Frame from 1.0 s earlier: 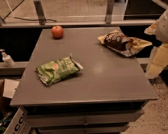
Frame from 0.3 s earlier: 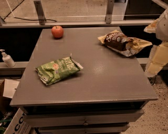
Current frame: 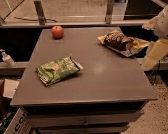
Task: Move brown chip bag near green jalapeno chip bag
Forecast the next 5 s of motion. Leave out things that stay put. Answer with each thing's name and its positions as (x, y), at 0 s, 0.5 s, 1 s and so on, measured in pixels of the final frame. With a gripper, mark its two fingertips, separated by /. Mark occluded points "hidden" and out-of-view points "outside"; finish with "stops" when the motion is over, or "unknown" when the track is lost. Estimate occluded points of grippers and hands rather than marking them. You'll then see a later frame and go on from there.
brown chip bag: (124, 43) (124, 43) (124, 43) (124, 43) (124, 43) (124, 44) (123, 44) (121, 46) (115, 50) (107, 55) (99, 60)
green jalapeno chip bag: (58, 70) (58, 70) (58, 70) (58, 70) (58, 70) (58, 70) (58, 70) (58, 70) (58, 70) (55, 71) (52, 73)
robot gripper with yellow fingers: (145, 69)/(143, 27) (137, 62)/(138, 25) (131, 60)/(134, 27) (126, 57)/(132, 28) (124, 55)/(130, 31) (122, 53)/(128, 35) (122, 50)/(126, 38) (120, 49)/(124, 40) (117, 50)/(120, 41) (110, 55)/(113, 45) (103, 60)/(105, 50)

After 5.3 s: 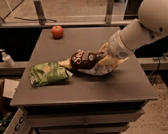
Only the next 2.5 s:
brown chip bag: (93, 63) (91, 65) (89, 68) (90, 69) stops
green jalapeno chip bag: (50, 74) (48, 74) (45, 74) stops
robot gripper with yellow fingers: (98, 64)/(100, 53) (97, 66)/(98, 56) (96, 69)/(96, 58) (95, 75)/(95, 60) (99, 85)/(97, 52) (116, 87)/(110, 48)

